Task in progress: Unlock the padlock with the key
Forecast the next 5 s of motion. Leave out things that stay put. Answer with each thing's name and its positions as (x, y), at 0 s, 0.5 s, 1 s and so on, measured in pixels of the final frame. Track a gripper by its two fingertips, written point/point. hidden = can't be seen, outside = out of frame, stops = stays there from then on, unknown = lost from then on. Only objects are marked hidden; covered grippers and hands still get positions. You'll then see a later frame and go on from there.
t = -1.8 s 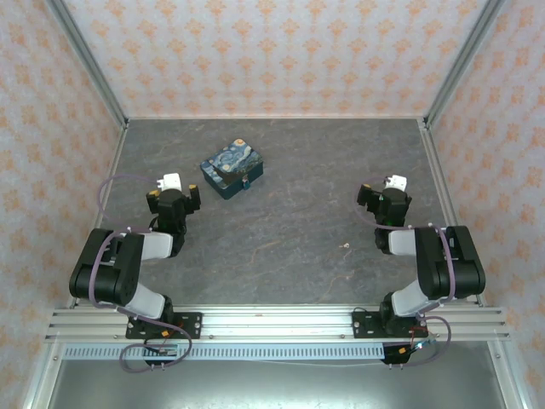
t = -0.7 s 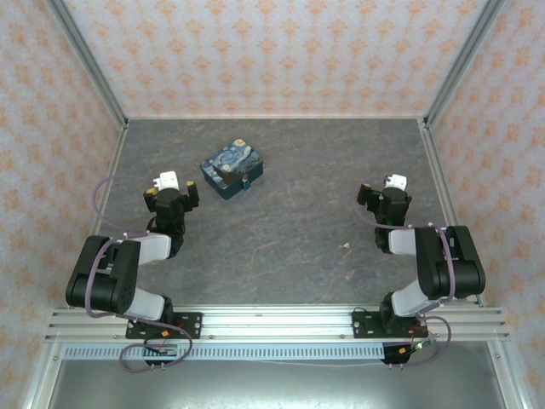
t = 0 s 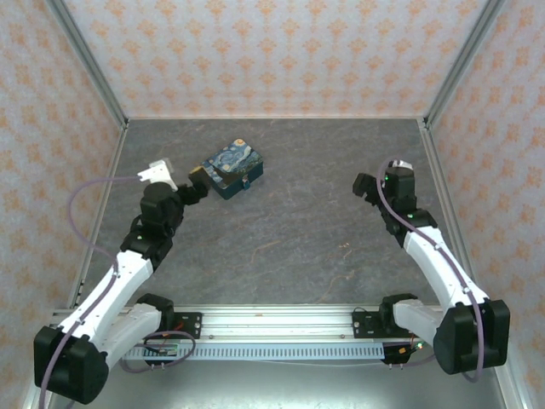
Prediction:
robot's left gripper: (171, 178)/(199, 168) (233, 210)/(259, 206) (242, 207)/(268, 203) (243, 203)/(270, 199) (243, 204)/(269, 200) (240, 200)/(266, 195) (272, 198)/(290, 196) (291, 200)/(308, 195) (295, 201)/(307, 183) (296, 208)/(298, 191) (297, 206)/(298, 192)
robot's right gripper: (363, 179)/(390, 190) (341, 237)/(360, 240) (342, 241)/(355, 243) (344, 243)/(352, 245) (346, 243)/(346, 243) (335, 233)/(335, 234) (320, 200)/(320, 200) (321, 197)/(321, 197) (322, 197)/(322, 197) (313, 192)/(313, 192) (306, 195)/(306, 195)

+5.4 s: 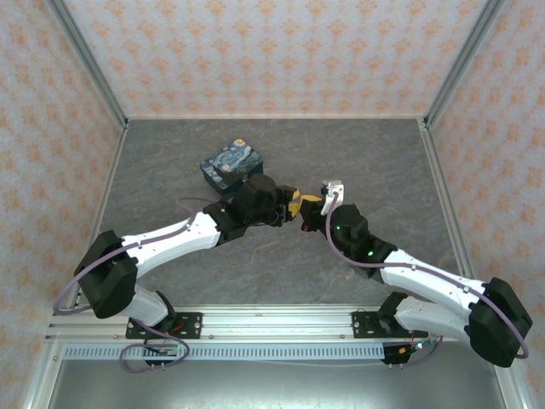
small silver key: (299, 200) (298, 198) (298, 198) (299, 200) (299, 200) (296, 199) hidden (297, 154) stops
robot's left gripper: (297, 204)/(298, 194) (297, 207)/(298, 192) (299, 204)/(299, 192) (299, 200)/(299, 195) (298, 201)/(298, 198) (297, 199)/(297, 199) (275, 172)/(275, 172) (294, 142)/(294, 142) (296, 143)/(296, 143) stops
robot's right gripper: (303, 197)/(303, 197) (301, 197)/(301, 197) (298, 197)/(299, 197) (299, 200)/(299, 200) (301, 199)/(301, 199) (301, 201)/(304, 200) (311, 186)/(321, 189) (315, 167)/(314, 171) (308, 172)/(302, 170) (303, 168)/(299, 165) (298, 164)/(294, 162)

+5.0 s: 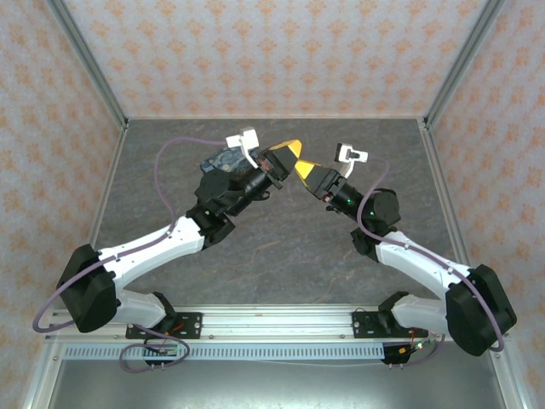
blue Starry Night tin box: (232, 169) (232, 169) (232, 169) (232, 169) (232, 169) (232, 169) (232, 169) (233, 170) (246, 179) (273, 195) (278, 199)
small teal padlock: hidden hidden hidden hidden (246, 183) (246, 183) (246, 183) (247, 184) (253, 194) (265, 213) (267, 217)
small silver key: (298, 158) (298, 158) (297, 158) (301, 159) (304, 184) (310, 202) (312, 206) (313, 206) (315, 209) (317, 214) (311, 216)
robot's left gripper: (299, 142)/(299, 142) (299, 142)/(299, 142) (298, 142)/(298, 142) (297, 142)/(300, 143) (252, 136)/(269, 131) (229, 144)/(252, 135) (238, 155)/(262, 149) (242, 160)/(266, 155) (256, 170)/(280, 169) (277, 197)/(303, 199) (275, 192)/(302, 194)
robot's right gripper: (298, 164)/(295, 162) (297, 163)/(295, 162) (294, 162)/(293, 162) (296, 162)/(296, 162) (307, 188)/(307, 188) (314, 208)/(315, 208) (317, 211)/(317, 211) (317, 211)/(318, 211) (320, 215)/(321, 215) (322, 220)/(322, 220) (321, 222)/(321, 222)

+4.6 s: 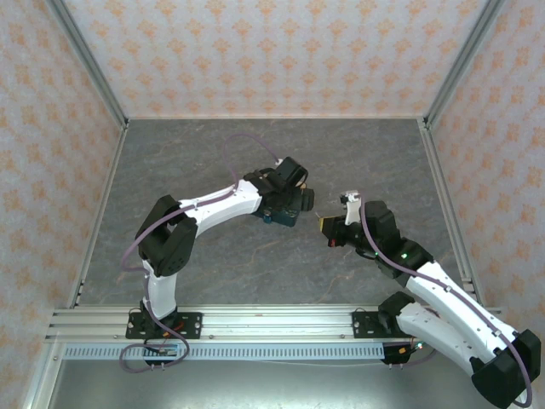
small teal padlock: (267, 217) (267, 217) (267, 217) (267, 217) (267, 216) (267, 216) hidden hidden hidden hidden (286, 216)
small silver key: (318, 216) (310, 216) (300, 209) (290, 202) (279, 194) (279, 194) (280, 194) (280, 193) (280, 193) (294, 204) (297, 221)
robot's left gripper: (281, 198)/(307, 200) (268, 187)/(295, 190) (239, 214)/(267, 222) (243, 217)/(269, 224) (251, 219)/(271, 225) (259, 216)/(276, 221) (263, 213)/(275, 217) (269, 213)/(277, 215) (270, 214)/(276, 215) (276, 218)/(281, 218) (281, 220)/(285, 219)
robot's right gripper: (322, 221)/(322, 220) (317, 221)/(318, 221) (296, 211)/(296, 211) (284, 196)/(284, 196) (282, 198)/(283, 198) (283, 198)/(283, 198) (283, 198)/(283, 198) (283, 197)/(284, 197) (284, 197)/(284, 197) (295, 204)/(296, 204) (301, 231)/(302, 231)

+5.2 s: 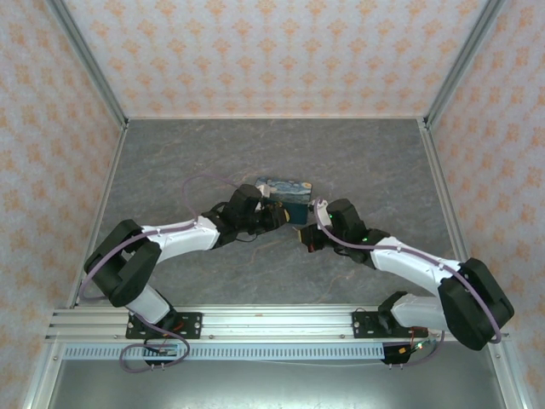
robot's left gripper: (283, 219)/(286, 217) (286, 218)/(289, 216) (288, 219)/(291, 217) (288, 219)/(291, 217) (287, 219)/(291, 217) (287, 219)/(291, 217) (287, 219)/(291, 217) (287, 218)/(291, 217) (288, 216)/(292, 215) (290, 212)/(293, 210) (294, 217)/(297, 215)
robot's right gripper: (300, 233)/(301, 233) (299, 229)/(299, 229) (299, 227)/(299, 227) (299, 227)/(299, 226) (299, 227)/(299, 227) (299, 226)/(299, 226) (298, 226)/(299, 225) (297, 224)/(297, 224) (296, 221)/(296, 221) (297, 214)/(297, 214) (300, 221)/(301, 221)

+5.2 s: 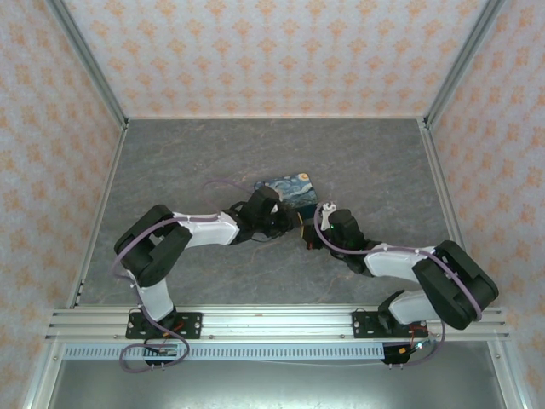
blue Starry Night tin box: (287, 197) (282, 199) (280, 199) (279, 199) (282, 198) (284, 197) (282, 198) (280, 201) (278, 204) stops
small teal padlock: (297, 221) (295, 221) (287, 224) (286, 223) (285, 223) (284, 222) (282, 223) (278, 226) (275, 229) (274, 230) hidden
small silver key: (301, 226) (298, 227) (293, 228) (291, 226) (290, 226) (288, 224) (286, 226) (283, 230) (279, 233) hidden hidden
robot's left gripper: (296, 224)/(300, 222) (288, 227)/(299, 220) (267, 229)/(278, 220) (277, 229)/(282, 222) (283, 228)/(287, 222) (285, 224)/(285, 224) (282, 224)/(282, 224) (276, 229)/(276, 229) stops
robot's right gripper: (303, 228)/(303, 228) (298, 229)/(298, 229) (295, 230)/(295, 230) (290, 230)/(290, 230) (290, 230)/(290, 230) (290, 228)/(291, 230) (294, 219)/(306, 223) (292, 223)/(310, 209) (287, 245)/(298, 224) (283, 241)/(288, 229) (279, 238)/(282, 231)

